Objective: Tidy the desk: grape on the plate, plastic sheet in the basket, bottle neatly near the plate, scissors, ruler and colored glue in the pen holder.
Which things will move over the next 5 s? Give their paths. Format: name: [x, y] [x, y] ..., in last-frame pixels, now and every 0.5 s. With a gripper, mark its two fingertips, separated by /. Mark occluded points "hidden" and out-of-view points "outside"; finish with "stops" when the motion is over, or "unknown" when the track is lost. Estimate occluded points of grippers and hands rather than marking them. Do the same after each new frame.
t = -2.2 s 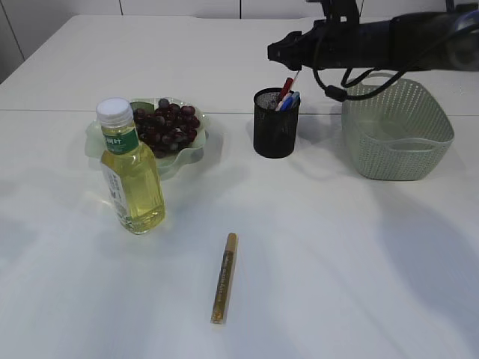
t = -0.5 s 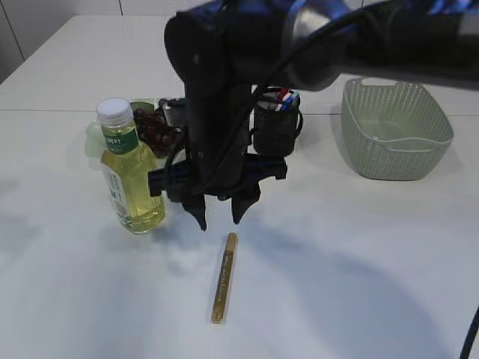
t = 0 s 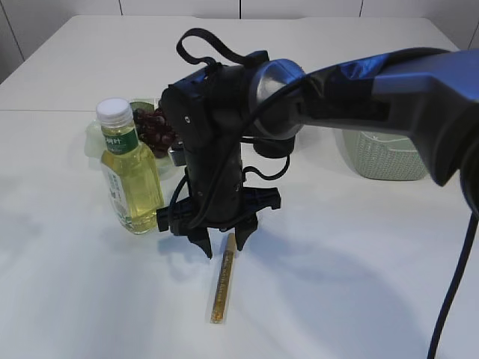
gold glitter glue pen: [224, 277] [224, 277] [224, 277] [224, 277] [224, 277] [224, 277] [224, 272] [223, 266] [225, 246] [231, 184] [241, 119]
robot's right gripper: [210, 249]/[237, 243] [213, 254]/[240, 248] [212, 247]/[239, 243] [217, 246]/[244, 243] [217, 249]/[243, 246] [218, 248]/[240, 245] [225, 248]/[234, 246] [226, 247]/[233, 246] [213, 226]/[220, 225] [222, 169]/[228, 169] [228, 87]/[234, 88]

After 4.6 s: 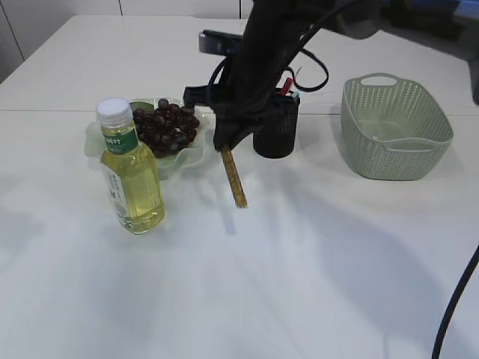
gold glitter glue pen: [232, 172] [244, 106] [266, 48] [267, 50] [261, 71] [266, 93] [272, 116] stops
robot's right gripper: [221, 150]/[228, 150] [234, 75]/[239, 76] [259, 14]/[264, 14] [261, 18]/[265, 17] [255, 45]/[260, 44] [252, 49]/[263, 47] [295, 15]/[311, 15] outside [422, 80]/[445, 75] outside outside

